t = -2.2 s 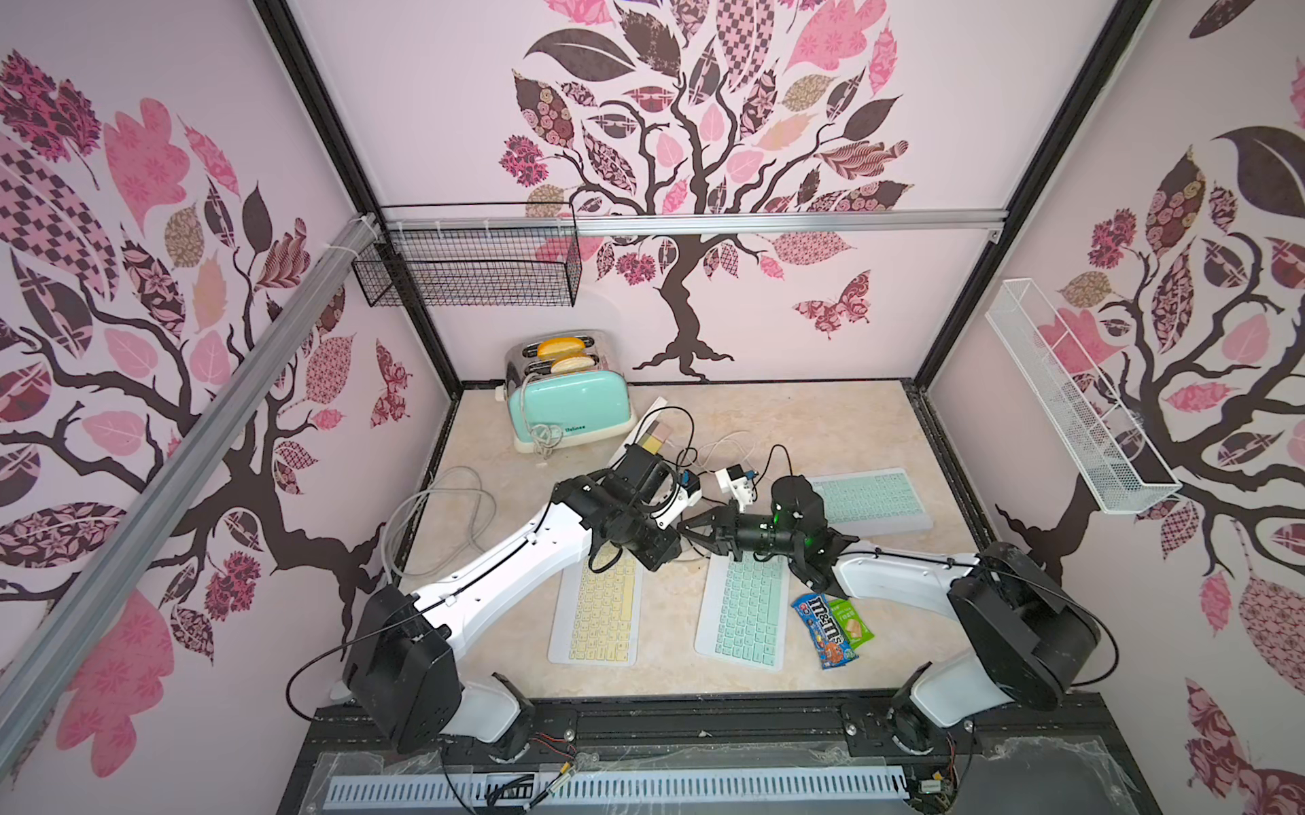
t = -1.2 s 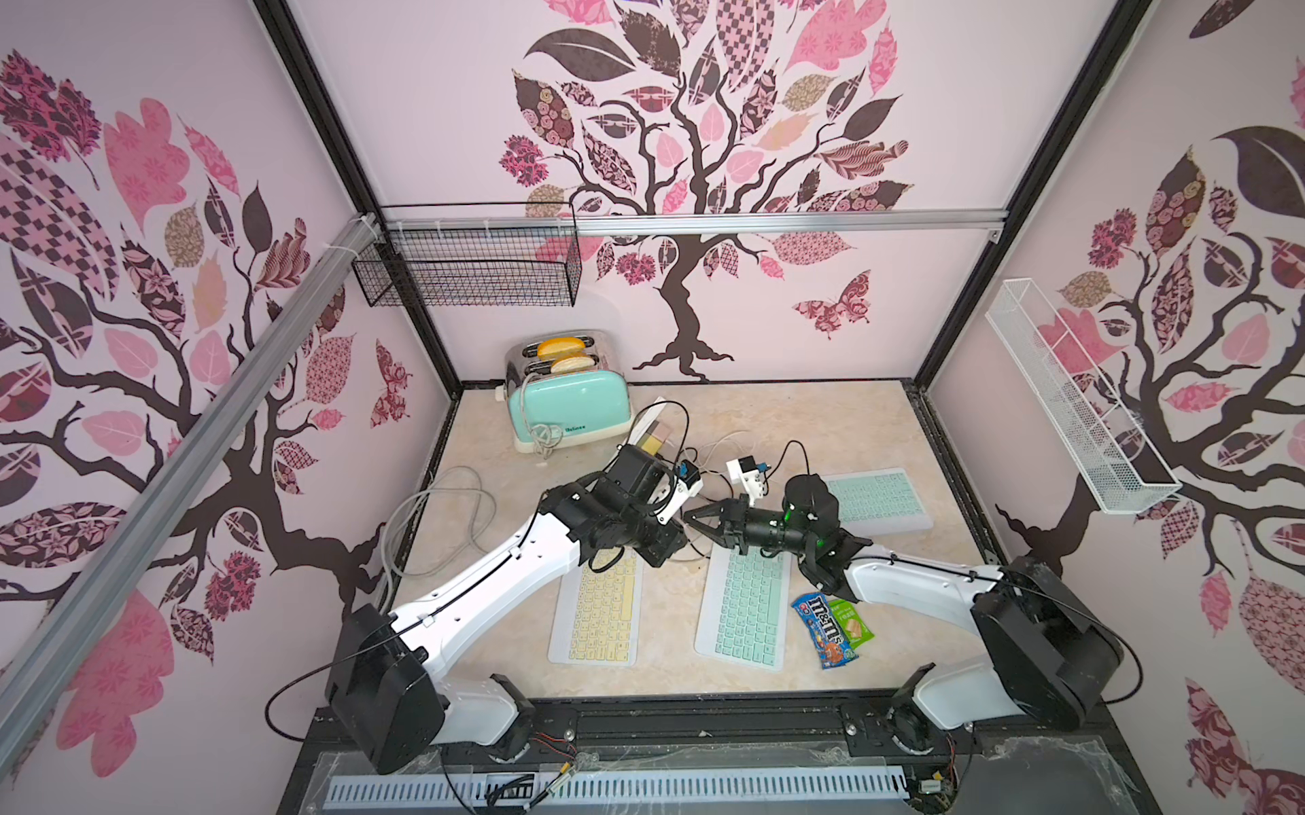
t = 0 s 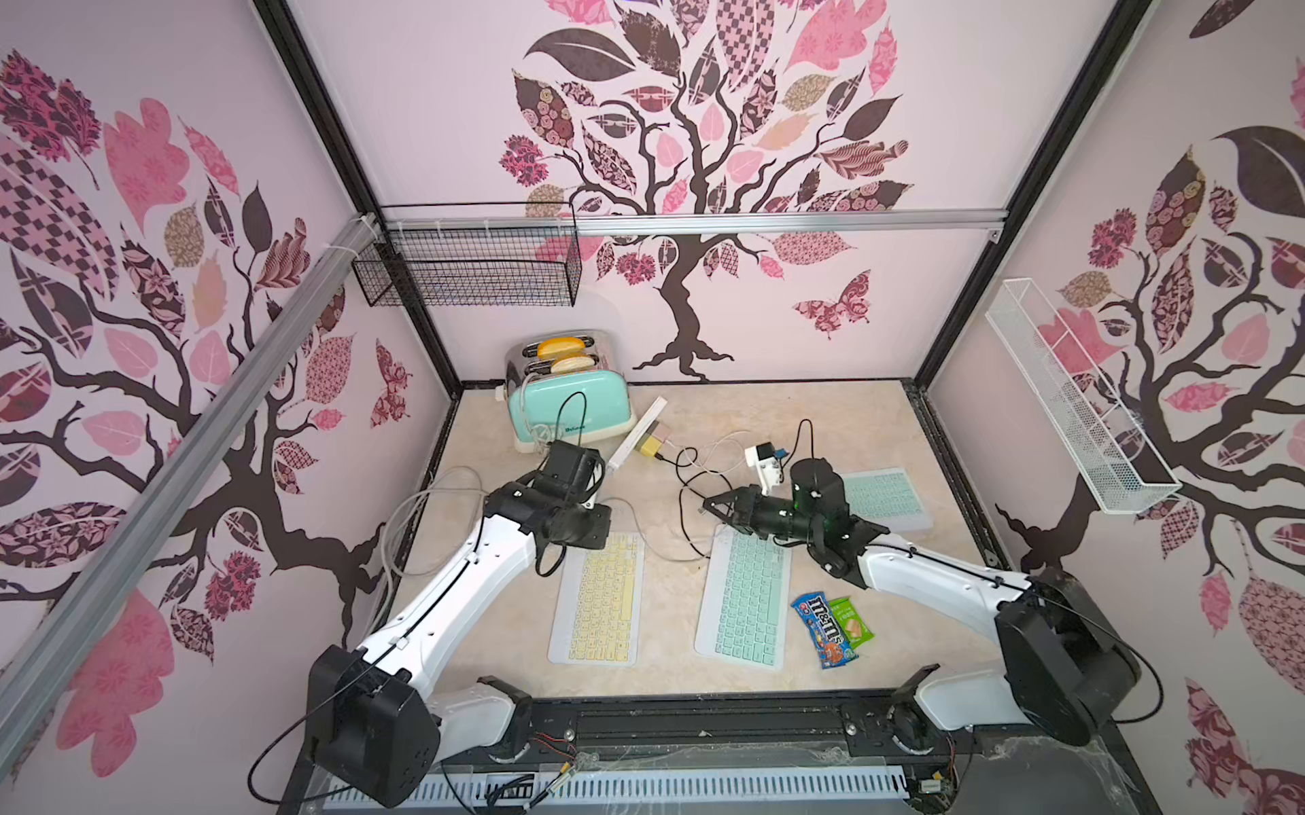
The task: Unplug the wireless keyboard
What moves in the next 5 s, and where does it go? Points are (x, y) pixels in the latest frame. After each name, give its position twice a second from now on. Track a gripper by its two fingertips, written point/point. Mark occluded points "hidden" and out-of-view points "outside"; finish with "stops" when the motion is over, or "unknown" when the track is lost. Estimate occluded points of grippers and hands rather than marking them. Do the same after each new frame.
robot's left gripper: (588, 527)/(602, 529) (524, 547)/(537, 541) (537, 557)/(547, 549) (534, 532)/(544, 524) (510, 503)/(518, 494) (506, 504)/(514, 494) (503, 527)/(513, 519) (515, 534)/(527, 528) (513, 536)/(535, 524) (520, 525)/(543, 512) (544, 544)/(561, 532)
robot's right gripper: (703, 504)/(705, 505) (672, 549)/(674, 549) (673, 552)/(674, 552) (674, 554)/(675, 554) (675, 559)/(677, 559) (674, 558)/(675, 558) (672, 556)/(673, 556) (671, 556)/(673, 555) (672, 557)/(673, 556) (670, 588)/(672, 587) (666, 617)/(668, 617)

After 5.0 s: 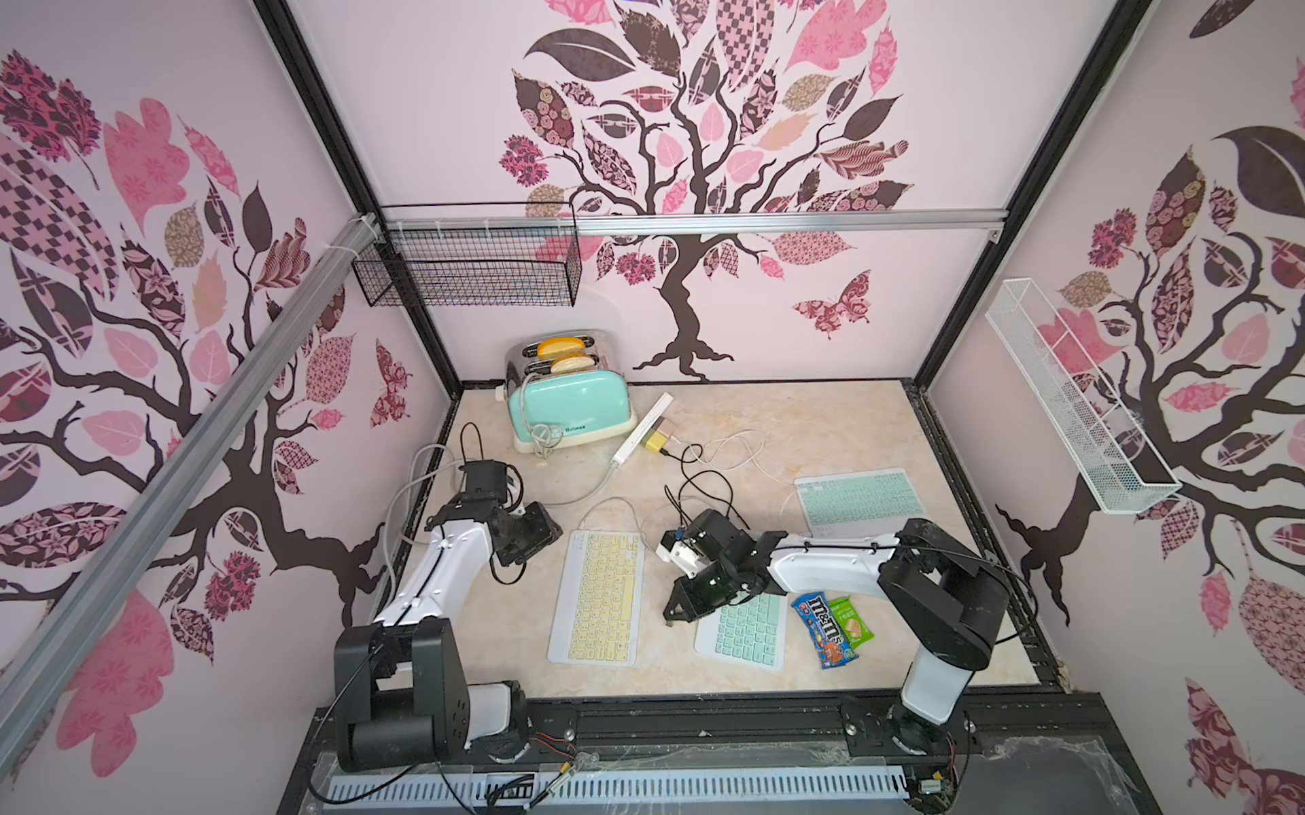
white charging cable: (646, 546) (649, 548) (652, 550) (655, 552) (655, 552) (671, 540) (665, 534) (657, 515) (652, 509) stops
robot's left gripper: (544, 544)/(561, 532) (549, 546)/(567, 533) (595, 548)/(617, 544) (630, 535)/(654, 530) (644, 528)/(648, 527) (651, 497)/(652, 497) (646, 485)/(647, 485) (639, 458)/(641, 458) (639, 446)/(640, 446) stops
robot's right gripper: (666, 617)/(668, 617) (650, 608)/(667, 602) (672, 574)/(692, 567) (710, 567)/(730, 564) (713, 566)/(734, 563) (717, 566)/(737, 565) (680, 576)/(699, 572) (676, 560)/(696, 553) (663, 553)/(682, 544) (650, 564)/(665, 561) (641, 557)/(642, 557)

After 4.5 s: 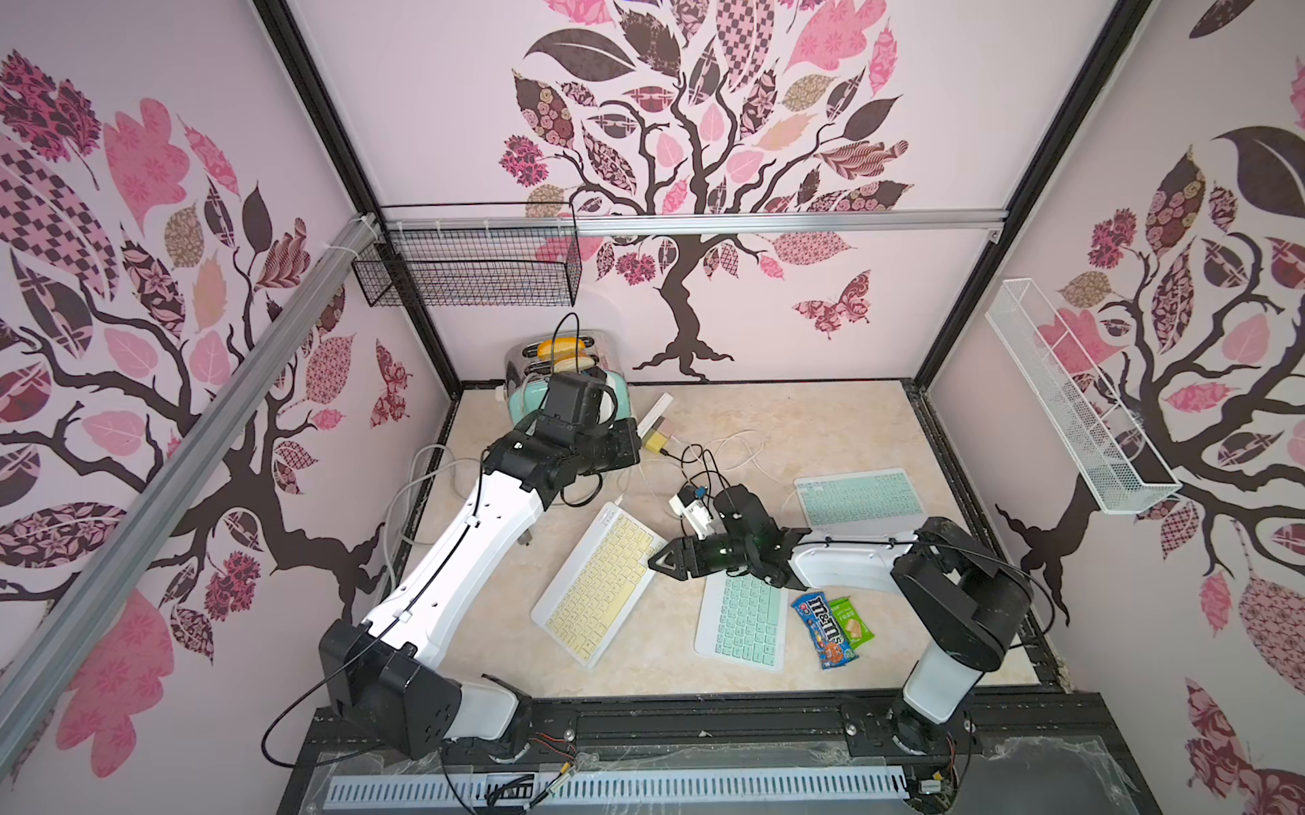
yellow wireless keyboard: (600, 585) (600, 585) (599, 593) (605, 600) (620, 582) (620, 577) (620, 570) (619, 568) (619, 567) (626, 558) (618, 546)
white charging cable: (652, 509) (648, 508) (641, 508) (647, 509) (673, 507) (679, 509) (689, 511) (692, 512) (699, 512) (705, 505) (707, 499)
robot's left gripper: (637, 443)/(638, 442) (633, 444)/(634, 444) (607, 449)/(618, 445) (589, 472)/(622, 464) (590, 490)/(629, 485) (577, 490)/(605, 474) (568, 509)/(594, 489) (577, 510)/(598, 492) (603, 514)/(617, 507) (626, 501)/(627, 501) (615, 492)/(616, 491)
robot's right gripper: (650, 564)/(665, 561) (641, 557)/(642, 557) (645, 566)/(646, 565) (649, 564)/(649, 564) (662, 552)/(663, 551) (662, 549)/(663, 548) (661, 539)/(661, 538) (667, 536)/(667, 536) (669, 528)/(669, 528) (677, 518)/(676, 518) (681, 488)/(694, 491)

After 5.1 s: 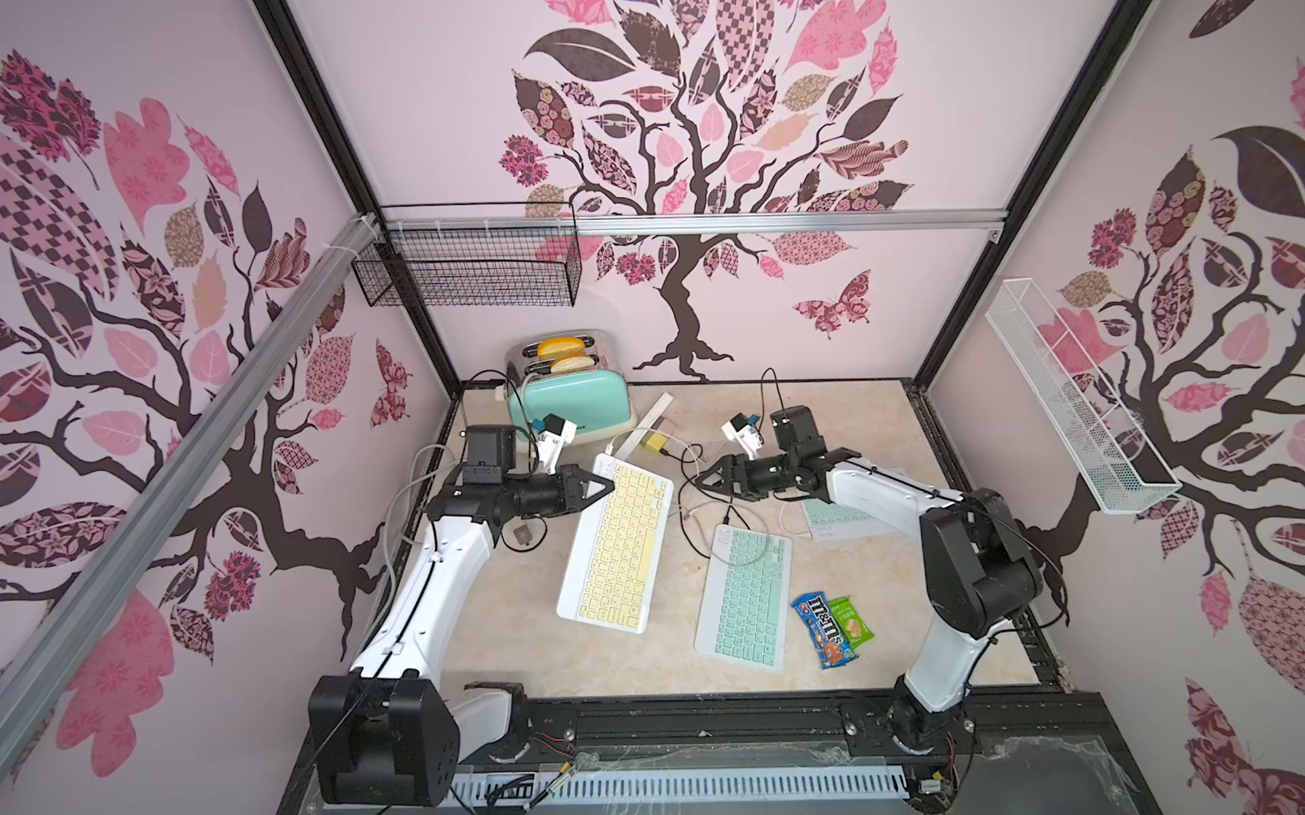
yellow wireless keyboard: (616, 544) (612, 552) (618, 549) (620, 551) (620, 552) (620, 552) (622, 553) (623, 557) (619, 562) (581, 565) (574, 564)
white charging cable: (708, 497) (708, 497) (721, 503) (728, 507) (728, 507) (728, 507) (729, 507) (741, 498) (760, 484) (751, 500) (740, 509)
robot's left gripper: (612, 488)/(614, 488) (616, 494)/(618, 494) (632, 493)/(634, 493) (637, 499)/(638, 501) (637, 499)/(639, 500) (638, 500)/(639, 501) (638, 500)/(639, 501) (643, 498)/(644, 499) (643, 515)/(644, 516) (590, 509)/(592, 509) (566, 516)/(569, 515)
robot's right gripper: (696, 484)/(712, 489) (703, 453)/(713, 448) (671, 467)/(665, 456) (664, 472)/(657, 466) (653, 472)/(649, 469) (646, 465)/(645, 464) (650, 464)/(650, 464) (657, 460)/(657, 460) (740, 382)/(739, 382) (720, 403)/(721, 403) (674, 424)/(674, 424)

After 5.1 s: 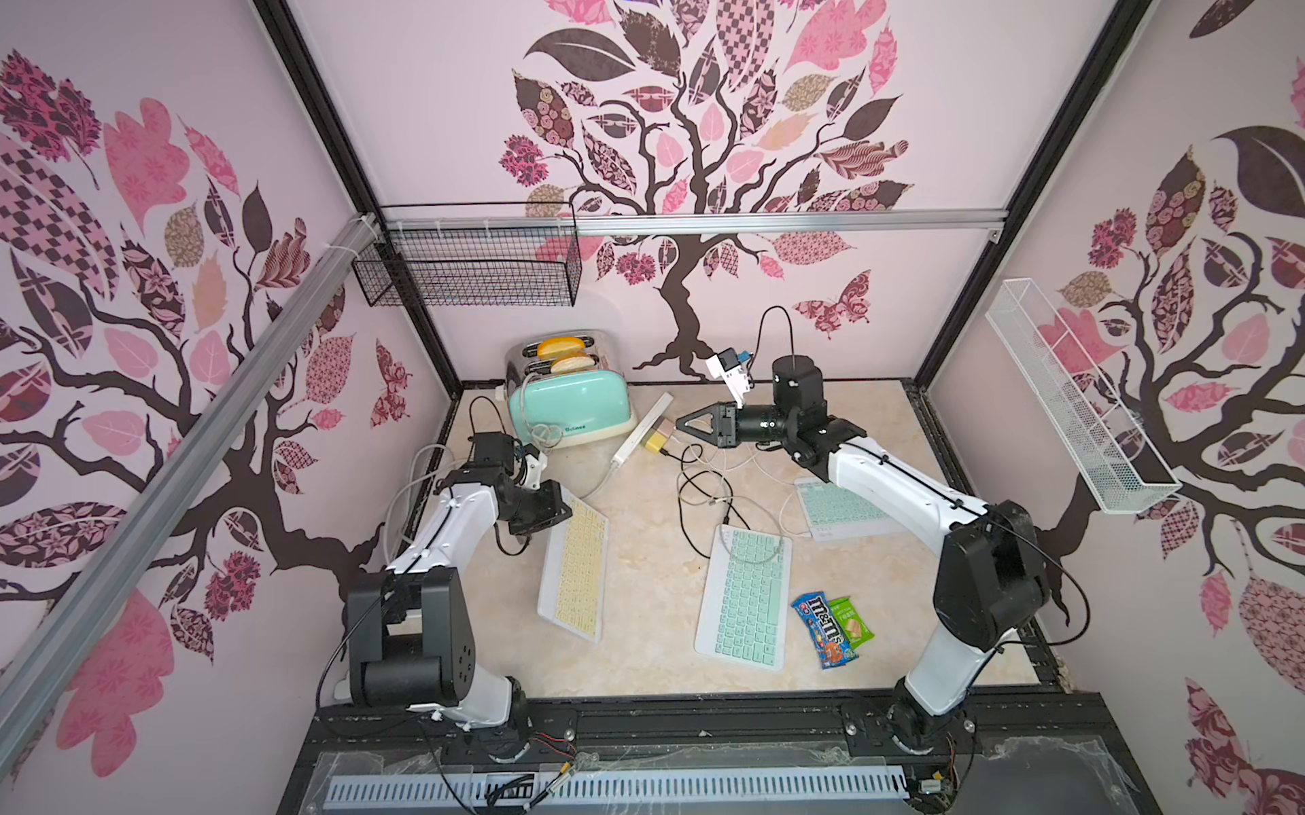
white charging cable: (738, 509) (738, 511) (736, 513) (736, 513) (736, 513) (736, 513) (737, 513) (738, 513) (735, 515) (669, 524) (575, 550)
robot's left gripper: (568, 516)/(570, 515) (559, 526)/(568, 522) (539, 536)/(561, 529) (635, 551)/(649, 549) (639, 566)/(649, 564) (634, 554)/(652, 553) (691, 498)/(713, 519) (714, 519)/(715, 520) (662, 465)/(663, 466) (495, 371)/(496, 371) (412, 410)/(414, 410)
robot's right gripper: (675, 426)/(676, 426) (677, 435)/(678, 435) (679, 442)/(680, 442) (693, 442)/(694, 442) (697, 447)/(698, 447) (687, 448)/(688, 448) (685, 447)/(686, 448) (684, 448)/(685, 448) (721, 438)/(739, 450) (705, 482)/(723, 488) (690, 497)/(708, 503)

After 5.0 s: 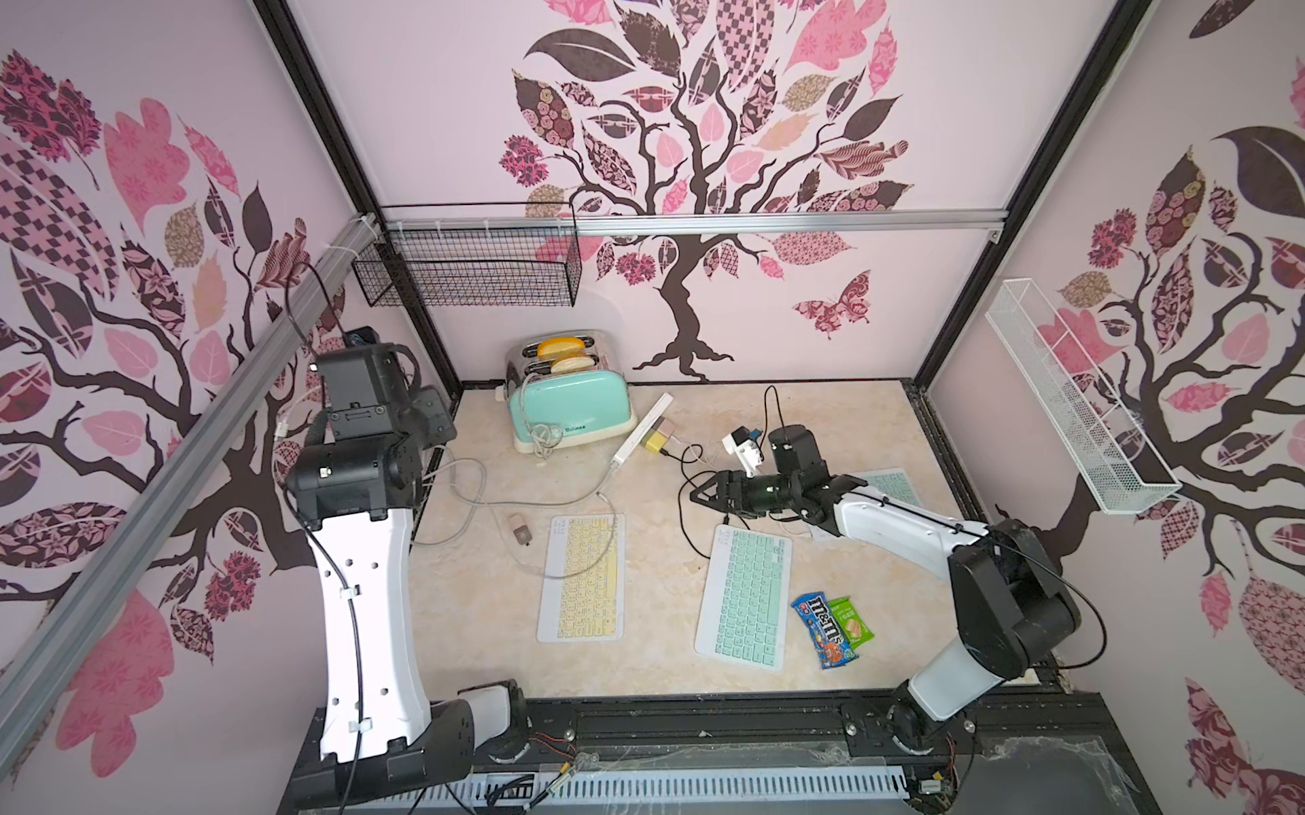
robot's left gripper: (413, 410)/(414, 410) (502, 513)/(503, 512) (515, 526)/(531, 516) (533, 521)/(549, 511) (605, 467)/(630, 471) (603, 463)/(626, 471) (615, 453)/(628, 459) (617, 454)/(626, 458) (619, 441)/(629, 445) (623, 444)/(634, 448) (624, 450)/(636, 452)
robot's right gripper: (690, 497)/(708, 503) (689, 504)/(707, 510) (689, 506)/(707, 511) (693, 511)/(712, 516) (701, 512)/(725, 517) (706, 520)/(730, 524) (708, 524)/(732, 528) (710, 512)/(734, 516) (728, 475)/(750, 487) (711, 460)/(727, 479) (678, 450)/(694, 468)

